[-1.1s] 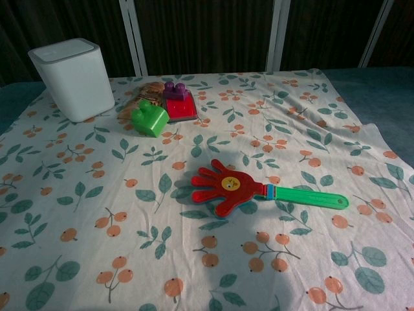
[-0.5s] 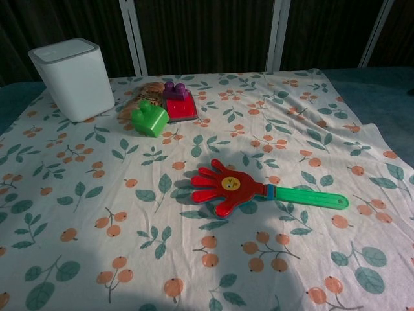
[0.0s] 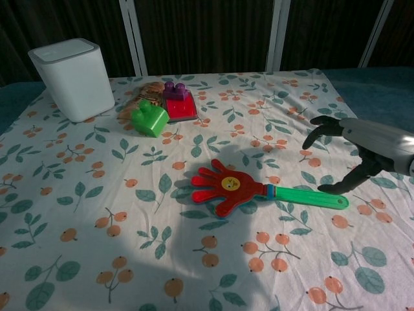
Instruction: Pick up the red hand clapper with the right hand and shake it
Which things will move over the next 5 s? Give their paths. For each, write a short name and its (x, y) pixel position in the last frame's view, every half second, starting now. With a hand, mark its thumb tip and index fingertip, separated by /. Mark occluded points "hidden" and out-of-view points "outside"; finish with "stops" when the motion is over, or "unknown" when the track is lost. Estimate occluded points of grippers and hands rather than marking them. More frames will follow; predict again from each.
red hand clapper with green handle: (256, 190) (256, 190) (256, 190) (256, 191) (256, 190) (254, 187) (251, 183) (247, 178) (231, 155) (223, 97) (230, 100)
right robot hand: (319, 188)/(304, 148) (290, 203)/(280, 175) (289, 208)/(283, 185) (289, 206)/(285, 187) (288, 204)/(284, 187) (287, 198)/(283, 183) (284, 192)/(281, 178) (278, 185)/(276, 171) (264, 166)/(264, 152) (267, 124)/(266, 107) (273, 122)/(272, 105)

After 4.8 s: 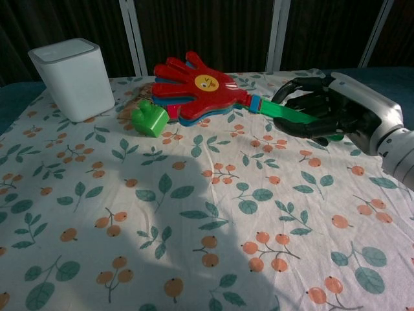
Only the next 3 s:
red hand clapper with green handle: (230, 97) (229, 106) (276, 38) (220, 127) (214, 156) (225, 179) (225, 179)
right robot hand: (274, 121)/(273, 104) (272, 124)/(272, 107) (301, 66)/(300, 49) (259, 139)/(258, 124) (251, 161)/(249, 140) (289, 173)/(276, 125) (383, 142)/(351, 64)

